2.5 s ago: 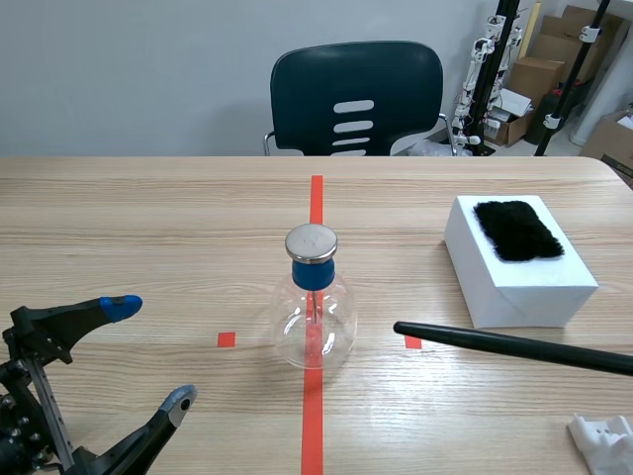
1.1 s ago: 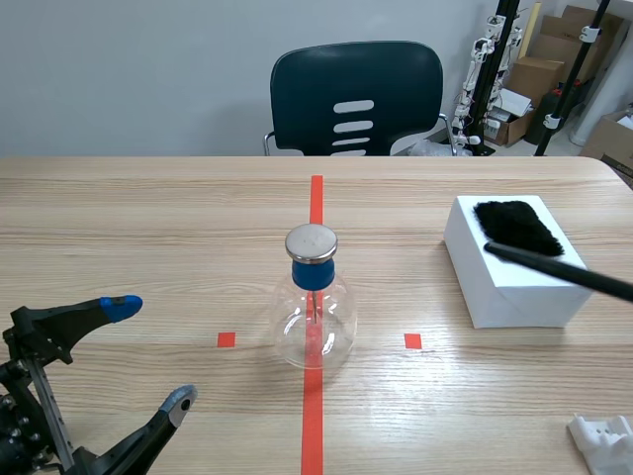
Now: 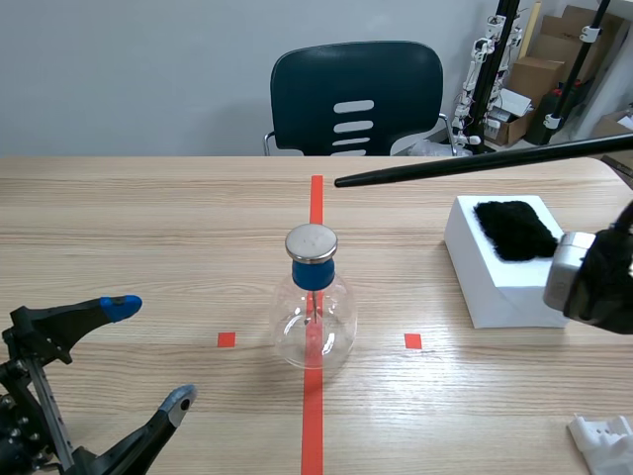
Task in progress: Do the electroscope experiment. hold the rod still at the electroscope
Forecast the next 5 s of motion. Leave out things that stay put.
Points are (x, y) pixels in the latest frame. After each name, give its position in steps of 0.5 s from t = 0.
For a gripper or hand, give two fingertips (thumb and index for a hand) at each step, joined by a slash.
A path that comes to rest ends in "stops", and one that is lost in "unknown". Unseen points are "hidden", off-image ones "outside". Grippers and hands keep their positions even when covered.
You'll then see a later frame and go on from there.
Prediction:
black rod: (500, 160) (473, 180) (461, 189) (460, 190) (460, 190) (460, 190) (460, 190) (460, 190) (460, 190) (466, 198) (488, 213)
human hand: outside outside (58, 103)/(78, 92) (141, 113)/(161, 106) (222, 165)/(243, 175) (289, 200)/(312, 217) (258, 154)/(288, 144) (93, 77)/(129, 75) outside outside outside
robot's right gripper: outside (597, 156)/(600, 143) (588, 167)/(590, 155) (588, 167)/(590, 155) (588, 167)/(590, 155) (588, 167)/(590, 155) (588, 167)/(590, 155) (588, 167)/(591, 155) (588, 167)/(591, 155) (588, 167)/(590, 155) outside

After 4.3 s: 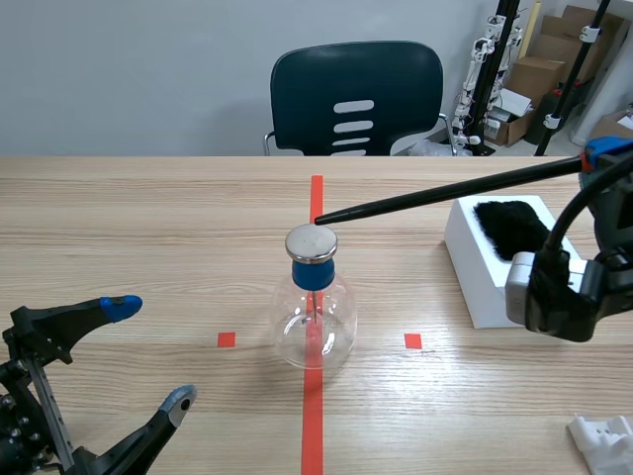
black rod: (460, 190) (475, 209) (507, 219) (539, 230) (542, 328) (546, 367) stops
robot's right gripper: (588, 167)/(590, 155) (602, 188)/(605, 175) outside outside outside outside stops

